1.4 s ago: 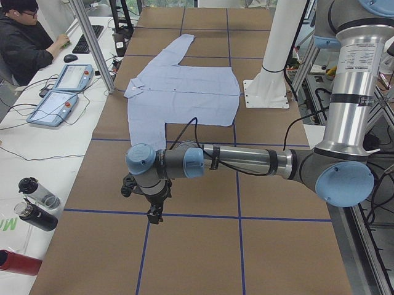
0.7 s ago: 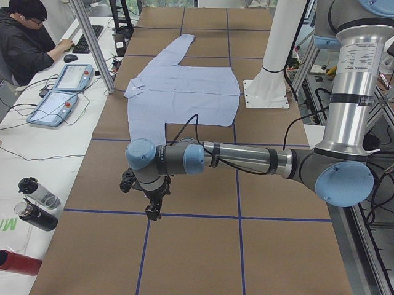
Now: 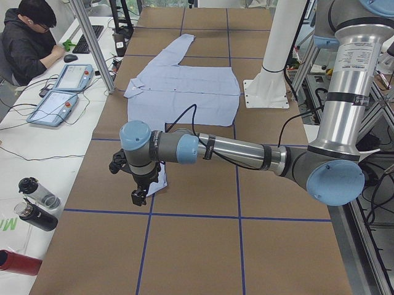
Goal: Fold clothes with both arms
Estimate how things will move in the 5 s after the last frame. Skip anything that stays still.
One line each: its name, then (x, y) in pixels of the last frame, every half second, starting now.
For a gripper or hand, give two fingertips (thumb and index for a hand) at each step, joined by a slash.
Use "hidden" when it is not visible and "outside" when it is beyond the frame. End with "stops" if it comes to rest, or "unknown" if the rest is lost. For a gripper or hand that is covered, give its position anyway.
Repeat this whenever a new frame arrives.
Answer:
hand on the left: (62, 48)/(65, 50) (61, 49)/(65, 51) (61, 50)/(65, 52) (61, 51)/(65, 53) (61, 51)/(65, 53) (61, 51)/(65, 53) (60, 52)/(64, 55) stops
robot's left gripper: (143, 202)/(155, 182) (136, 193)/(149, 174) (136, 187)/(147, 168) stops
robot's right gripper: (191, 10)/(193, 6) (189, 19)/(189, 15) (188, 27)/(188, 23) (190, 33)/(191, 29) (191, 35)/(192, 32) (192, 37)/(193, 34) (193, 38)/(194, 35) (192, 38)/(193, 36) (193, 38)/(193, 37) (193, 37)/(193, 37) (189, 33)/(189, 33)

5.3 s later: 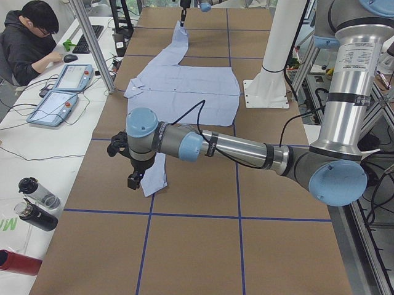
hand on the left: (60, 54)/(64, 57) (56, 57)/(61, 59) (54, 58)/(59, 60) (52, 57)/(59, 59) (51, 56)/(58, 59) (50, 55)/(57, 59) (48, 55)/(54, 60) (47, 55)/(52, 61) (45, 56)/(50, 62) (42, 59)/(48, 64) (45, 59)/(51, 63)
robot's left gripper: (137, 186)/(149, 167) (137, 186)/(149, 167) (137, 187)/(149, 168) (138, 188)/(150, 168) (138, 189)/(150, 169) (138, 189)/(150, 170) (138, 190)/(150, 170) (138, 189)/(150, 170) (137, 187)/(148, 167) (139, 180)/(145, 161) (146, 184)/(147, 166)
robot's right gripper: (184, 29)/(184, 29) (170, 24)/(170, 24) (157, 33)/(157, 33) (151, 46)/(151, 46) (152, 57)/(152, 57) (155, 79)/(155, 79) (156, 89)/(156, 89) (156, 96)/(155, 93) (157, 97)/(155, 90) (158, 82)/(158, 73) (162, 58)/(163, 50)

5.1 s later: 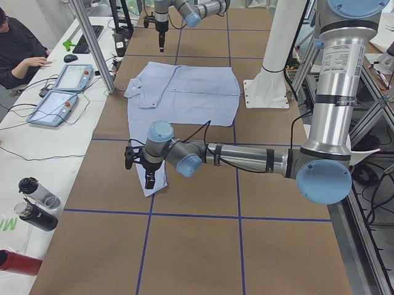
hand on the left: (46, 59)/(52, 62) (47, 58)/(54, 62) (48, 58)/(55, 61) (48, 57)/(54, 61) (46, 57)/(52, 62) (45, 57)/(52, 62) (48, 57)/(55, 61) (51, 57)/(59, 60) stops
robot's left gripper: (148, 188)/(147, 170) (155, 194)/(153, 177) (158, 194)/(156, 179) (160, 195)/(158, 182) (159, 195)/(158, 183) (159, 194)/(157, 184) (158, 194)/(157, 185) stops
robot's right gripper: (163, 52)/(164, 44) (166, 34)/(166, 26) (171, 30)/(170, 23) stops

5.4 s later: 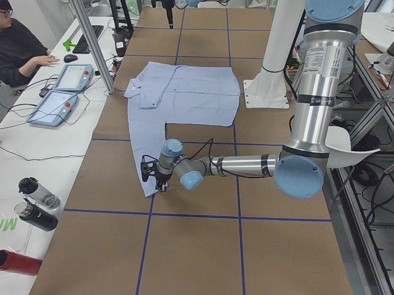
light blue shirt: (175, 107) (177, 103) (179, 100) (181, 97) (182, 95) stops
robot's left gripper: (157, 184)/(157, 184) (153, 156)/(153, 156) (145, 108)/(145, 108) (147, 71)/(147, 71) (157, 52)/(157, 52) (164, 59)/(164, 59) (173, 67)/(173, 67) (186, 69)/(186, 68) (186, 72)/(185, 60) (171, 81)/(170, 69) (163, 93)/(161, 81)
robot's right gripper: (172, 30)/(171, 22) (173, 28)/(172, 21) (176, 26)/(175, 19) (181, 22)/(179, 15) (181, 20)/(180, 13) (182, 21)/(181, 14) (182, 21)/(181, 15) (182, 22)/(181, 15) (181, 23)/(179, 16) (179, 27)/(177, 22) (179, 36)/(179, 32)

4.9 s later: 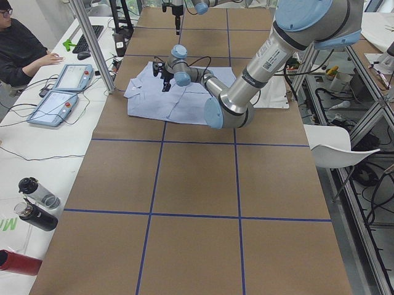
hand on the left: (57, 55)/(65, 58) (52, 55)/(60, 58) (49, 55)/(55, 59) (47, 55)/(53, 59) (51, 55)/(57, 59) (54, 55)/(62, 58) (56, 54)/(64, 57) (59, 54)/(67, 56) (62, 54)/(71, 55) (65, 54)/(74, 55) (66, 54)/(75, 55)
robot's left gripper: (165, 89)/(164, 78) (161, 100)/(161, 88) (169, 103)/(169, 91) (182, 103)/(181, 90) (185, 100)/(185, 87) stops
robot's right gripper: (179, 35)/(178, 30) (182, 40)/(183, 36) (194, 46)/(194, 41) (214, 60)/(215, 55) (228, 65)/(227, 59) (231, 67)/(230, 61) (233, 69)/(232, 64) (233, 70)/(233, 65) stops

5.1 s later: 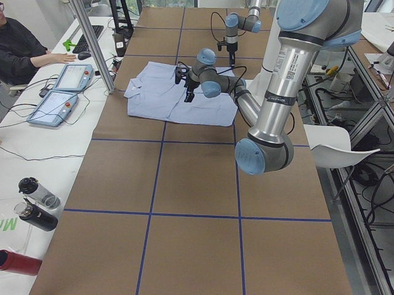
hand on the left: (67, 54)/(76, 55) (61, 54)/(70, 56) (55, 55)/(64, 57) (49, 56)/(57, 58) (48, 56)/(56, 58) (49, 55)/(58, 58) (51, 55)/(60, 58) (57, 55)/(66, 58) (60, 54)/(70, 57) (64, 54)/(73, 56) (67, 53)/(77, 55)
robot's left gripper: (185, 102)/(185, 88) (186, 102)/(186, 88) (186, 102)/(186, 88) (185, 102)/(185, 89) (186, 108)/(186, 94) (204, 120)/(202, 106) (227, 123)/(222, 111) (230, 123)/(226, 113) (231, 125)/(227, 115) stops
robot's right gripper: (233, 69)/(233, 68) (234, 70)/(233, 68) (233, 69)/(233, 69) (233, 68)/(233, 68) (232, 67)/(232, 67) (231, 66)/(231, 66) (229, 65)/(229, 65) (228, 63)/(228, 63) (226, 61)/(226, 61) (224, 61)/(224, 60) (224, 60)/(224, 56)

